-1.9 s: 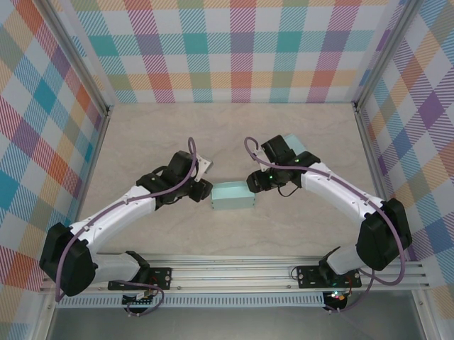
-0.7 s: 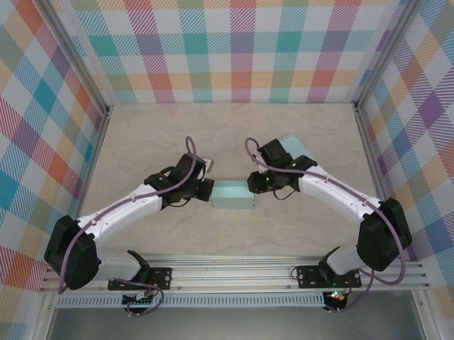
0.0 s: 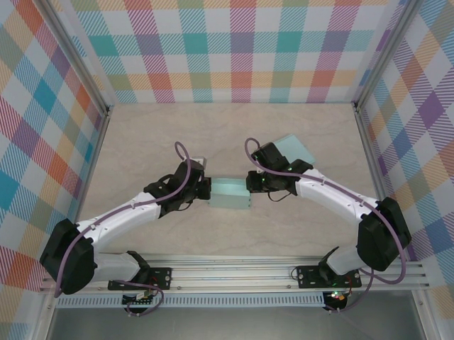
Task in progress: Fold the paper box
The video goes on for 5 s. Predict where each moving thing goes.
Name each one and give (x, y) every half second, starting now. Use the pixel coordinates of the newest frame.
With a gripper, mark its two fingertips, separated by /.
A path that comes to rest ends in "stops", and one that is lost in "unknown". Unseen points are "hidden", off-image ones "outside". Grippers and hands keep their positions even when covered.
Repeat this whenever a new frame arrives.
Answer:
light blue paper box: (230, 193) (229, 193) (229, 192) (228, 193) (227, 199) (230, 190) (234, 178) (232, 181) (231, 182) stops
robot's left gripper: (208, 184)/(208, 184) (207, 184)/(207, 184) (206, 184)/(206, 184) (205, 182)/(205, 182) (205, 188)/(205, 188) (212, 178)/(212, 178) (213, 171)/(214, 171) (202, 171)/(224, 175) (197, 168)/(217, 165) (205, 174)/(217, 171) (206, 175)/(215, 173)
robot's right gripper: (249, 185)/(251, 185) (247, 183)/(250, 183) (247, 181)/(248, 181) (247, 179)/(247, 179) (247, 187)/(247, 187) (252, 178)/(252, 178) (254, 168)/(254, 168) (251, 169)/(251, 169) (251, 170)/(252, 169) (246, 177)/(257, 174) (237, 166)/(258, 165)

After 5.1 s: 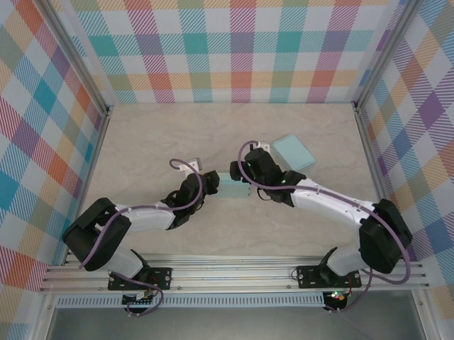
light blue paper box: (231, 185) (231, 185) (231, 185) (231, 185) (230, 184) (228, 186) (228, 187) (228, 187) (228, 186) (230, 179) (234, 172)
robot's left gripper: (207, 175)/(214, 173) (207, 174)/(213, 172) (206, 175)/(211, 173) (205, 176)/(209, 175) (204, 176)/(207, 175) (202, 178)/(202, 178) (193, 171)/(208, 172) (209, 163)/(227, 178) (219, 173)/(229, 189) (224, 174)/(227, 185) (232, 165)/(234, 185)
robot's right gripper: (236, 165)/(258, 166) (234, 174)/(252, 176) (245, 176)/(250, 178) (249, 176)/(251, 177) (247, 173)/(249, 174) (245, 172)/(252, 174) (240, 163)/(253, 165) (262, 156)/(286, 159) (284, 163)/(310, 167) (290, 166)/(316, 171) (292, 169)/(318, 174)

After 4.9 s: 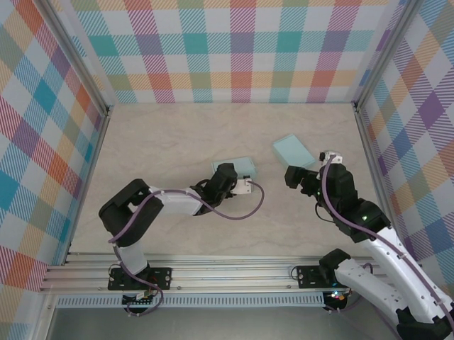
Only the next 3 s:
robot's left gripper: (231, 167)/(232, 181) (214, 158)/(226, 180) (118, 178)/(146, 171) (127, 183)/(151, 176) (146, 171)/(170, 169) (140, 169)/(164, 165) (143, 168)/(167, 166)
robot's right gripper: (292, 168)/(318, 174) (292, 173)/(319, 179) (304, 171)/(330, 180) (320, 172)/(345, 182) (312, 167)/(337, 173) (302, 163)/(326, 164) (302, 162)/(326, 162)

